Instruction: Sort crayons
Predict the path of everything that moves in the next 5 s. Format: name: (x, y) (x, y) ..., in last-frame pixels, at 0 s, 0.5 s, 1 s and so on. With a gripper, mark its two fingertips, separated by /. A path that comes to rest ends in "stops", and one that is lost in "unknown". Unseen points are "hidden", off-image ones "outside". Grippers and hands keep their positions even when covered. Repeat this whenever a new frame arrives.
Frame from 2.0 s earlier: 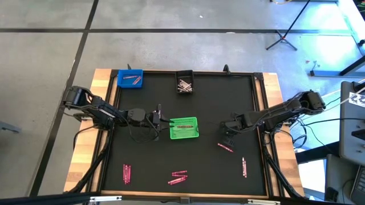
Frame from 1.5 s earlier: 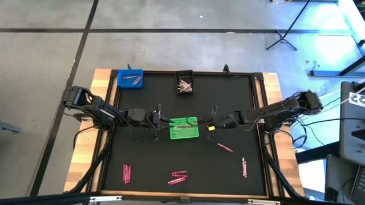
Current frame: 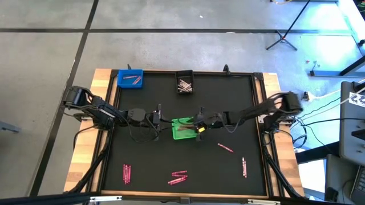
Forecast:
pink crayon: (225, 148) (225, 148) (225, 148) (225, 148) (221, 145) (209, 132) (193, 114) (182, 114) (177, 114) (169, 108) (161, 102)
left gripper: (174, 122)/(174, 126) (174, 122)/(174, 126) (174, 122)/(174, 126) (174, 122)/(174, 126) (174, 121)/(174, 126) (175, 119)/(175, 124) (176, 116)/(177, 122) (176, 114)/(177, 121) (176, 112)/(176, 117) (170, 106)/(171, 110) (164, 101)/(165, 103)
right gripper: (185, 121)/(186, 127) (209, 131)/(209, 138) (220, 139)/(218, 145) (224, 144)/(222, 149) (220, 143)/(219, 145) (208, 131)/(208, 133) (193, 113)/(193, 115) (183, 113)/(183, 115) (182, 114)/(182, 117) (190, 115)/(190, 119) (197, 116)/(199, 122)

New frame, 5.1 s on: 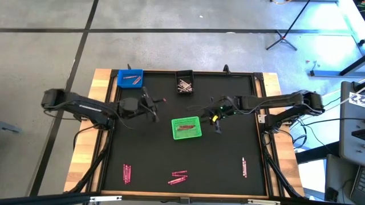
pink crayon: (159, 101) hidden hidden hidden hidden (133, 77) stops
left gripper: (163, 100)/(164, 101) (143, 82)/(144, 83) (135, 77)/(137, 78) (134, 76)/(139, 79) (141, 77)/(145, 81) (162, 98)/(163, 104) (172, 123)/(170, 128) (173, 132)/(171, 137) (174, 137)/(172, 142) stops
right gripper: (199, 116)/(201, 122) (200, 117)/(201, 122) (200, 117)/(201, 122) (200, 117)/(201, 122) (199, 117)/(200, 122) (197, 110)/(197, 117) (204, 124)/(205, 131) (219, 141)/(221, 145) (234, 157)/(238, 159) (240, 164)/(244, 165) (240, 164)/(244, 165)

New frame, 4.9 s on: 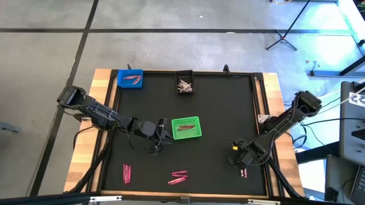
pale peach crayon: (242, 167) (242, 167) (242, 169) (243, 169) (238, 167) hidden hidden (188, 88) stops
pink crayon: (245, 169) (245, 169) (245, 170) (248, 170) (246, 171) (238, 173) (228, 175) (221, 177) (215, 178) (212, 179) (209, 180)
left gripper: (175, 139)/(172, 143) (175, 139)/(172, 143) (175, 139)/(172, 143) (175, 139)/(172, 143) (175, 139)/(172, 143) (173, 137)/(171, 142) (170, 134)/(169, 138) stops
right gripper: (240, 164)/(244, 165) (240, 165)/(244, 165) (240, 166)/(244, 166) (241, 166)/(243, 165) (236, 166)/(238, 164) (223, 153)/(225, 153) (208, 133)/(208, 135) (193, 96)/(192, 98) (189, 86)/(188, 88) (189, 85)/(187, 88) (189, 87)/(188, 92)

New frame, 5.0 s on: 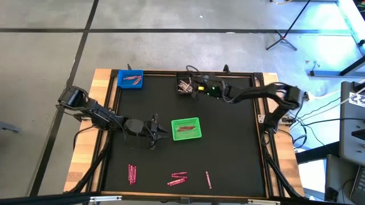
pink crayon: (209, 180) (209, 180) (209, 180) (208, 179) (208, 178) (209, 174) (210, 171) (209, 168) (202, 154) (189, 142) (181, 136)
left gripper: (169, 132)/(169, 137) (168, 143)/(167, 148) (168, 145)/(167, 150) (168, 147)/(168, 152) (168, 148)/(168, 153) (168, 148)/(168, 153) (168, 148)/(168, 153) (168, 147)/(168, 153) (169, 146)/(169, 152) (172, 140)/(171, 146) (175, 134)/(174, 140)
right gripper: (188, 85)/(187, 90) (203, 119)/(203, 125) (205, 142)/(206, 148) (206, 164)/(208, 169) (207, 173)/(209, 178) (209, 171)/(210, 175) (211, 169)/(211, 172) (211, 167)/(211, 169) (204, 153)/(204, 156) (191, 141)/(191, 143) (184, 135)/(184, 137)

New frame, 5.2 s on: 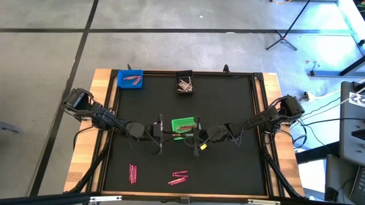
pink crayon: (180, 135) (179, 133) (159, 102) hidden hidden hidden (133, 81) stops
left gripper: (176, 133)/(176, 137) (177, 132)/(177, 134) (157, 102)/(159, 104) (146, 91)/(149, 94) (134, 80)/(139, 84) (145, 90)/(148, 95) (163, 123)/(161, 129) (166, 149)/(164, 155) (166, 156)/(163, 161) (165, 160)/(163, 165) (165, 160)/(163, 165)
right gripper: (184, 134)/(184, 136) (186, 132)/(186, 138) (193, 147)/(196, 154) (194, 146)/(196, 152) (194, 145)/(196, 151) (194, 145)/(196, 151) (194, 148)/(196, 154) (192, 159)/(194, 165) (186, 165)/(188, 170) (182, 169)/(184, 173) (182, 167)/(183, 170)

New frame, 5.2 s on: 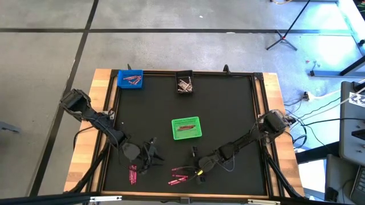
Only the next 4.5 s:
dark pink crayon: (179, 169) (181, 143) (184, 128) (183, 130) (184, 132) (184, 136) stops
left gripper: (165, 160)/(163, 165) (163, 161)/(161, 166) (164, 160)/(163, 165) (164, 159)/(163, 164) (164, 158)/(163, 164) (165, 160)/(164, 166) (169, 168)/(168, 173) (174, 172)/(172, 177) stops
right gripper: (182, 167)/(183, 169) (185, 142)/(185, 145) (186, 128)/(186, 130) (186, 129)/(185, 132) (186, 134)/(185, 139) (189, 161)/(190, 166) (185, 172)/(187, 177) stops

